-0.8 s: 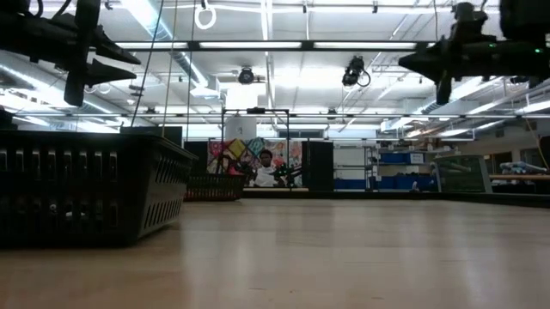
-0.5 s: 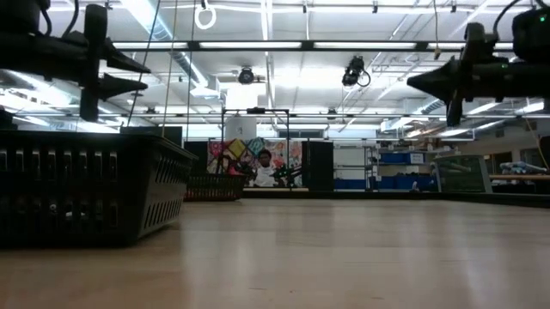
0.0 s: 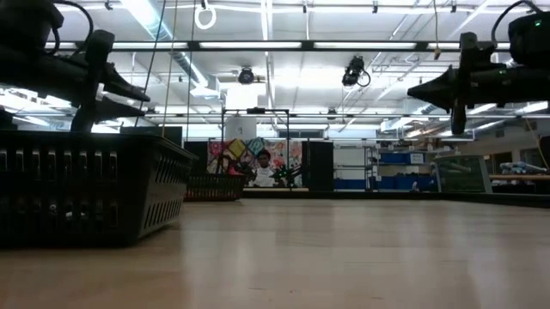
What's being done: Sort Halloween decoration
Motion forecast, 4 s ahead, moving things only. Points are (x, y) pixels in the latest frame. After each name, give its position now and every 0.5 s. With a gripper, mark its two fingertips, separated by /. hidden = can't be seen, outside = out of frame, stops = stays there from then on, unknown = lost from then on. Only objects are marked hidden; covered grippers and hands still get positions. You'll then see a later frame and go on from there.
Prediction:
robot's left gripper: (145, 112)/(149, 99) (140, 125)/(145, 114) stops
robot's right gripper: (406, 92)/(406, 93) (409, 122)/(409, 122) stops

